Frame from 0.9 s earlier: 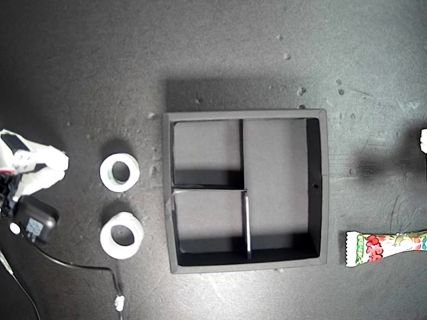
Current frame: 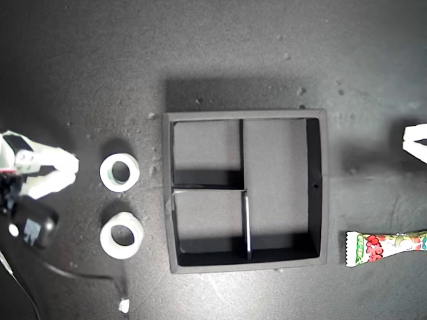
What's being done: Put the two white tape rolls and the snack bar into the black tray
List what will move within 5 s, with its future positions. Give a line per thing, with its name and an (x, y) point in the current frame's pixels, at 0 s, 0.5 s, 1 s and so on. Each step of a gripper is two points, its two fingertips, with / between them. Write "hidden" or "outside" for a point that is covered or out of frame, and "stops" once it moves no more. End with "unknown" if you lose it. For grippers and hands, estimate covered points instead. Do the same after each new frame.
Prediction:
small white tape roll: (119, 173) (119, 173) (119, 173) (119, 173) (113, 166) (132, 179) (190, 231) (186, 221) (180, 216) (175, 216) (175, 216)
colorful wrapped snack bar: (410, 243) (410, 243) (410, 243) (410, 243) (410, 243) (410, 245) (410, 250) (418, 218) (417, 181) (371, 163) (329, 183)
black divided tray: (246, 191) (246, 191) (246, 191) (246, 191) (246, 191) (246, 191) (246, 191) (240, 194) (236, 196) stops
robot's left gripper: (68, 173)/(68, 172) (96, 189)/(104, 175) (93, 211)/(107, 193) (96, 200)/(112, 182) (93, 181)/(101, 169) (103, 164)/(104, 162) (173, 237)/(175, 235) (197, 249)/(199, 248) (166, 226)/(179, 214) (105, 232)/(117, 211) (103, 270)/(113, 248)
robot's right gripper: (403, 148)/(403, 148) (408, 132)/(408, 132) (400, 115)/(401, 112) (411, 197)/(412, 185) (392, 262)/(381, 241) (405, 272)/(399, 243) (413, 251)/(412, 246) (407, 214)/(408, 212) outside (370, 176)/(368, 174) (320, 200)/(319, 199)

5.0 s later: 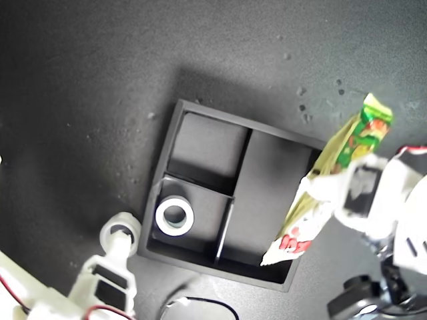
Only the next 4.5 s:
large white tape roll: (121, 235) (120, 235) (114, 246) (108, 256) (160, 202) (214, 147) (218, 151) stops
colorful wrapped snack bar: (329, 183) (309, 212) (298, 207) (288, 203) stops
robot's left gripper: (103, 270)/(113, 248) (105, 265)/(114, 245) (110, 249)/(111, 248) (94, 276)/(95, 274) (191, 200)/(193, 199) (195, 163)/(197, 161) (164, 151)/(168, 145) (61, 160)/(62, 160) (47, 167)/(48, 167) (51, 169)/(53, 164)
robot's right gripper: (320, 200)/(319, 199) (304, 228)/(302, 227) (291, 227)/(284, 224) (313, 211)/(280, 193) (363, 236)/(362, 235) (405, 265)/(405, 265) (414, 218)/(414, 218) (409, 168)/(409, 168) (422, 160)/(422, 160) (423, 161)/(423, 161)

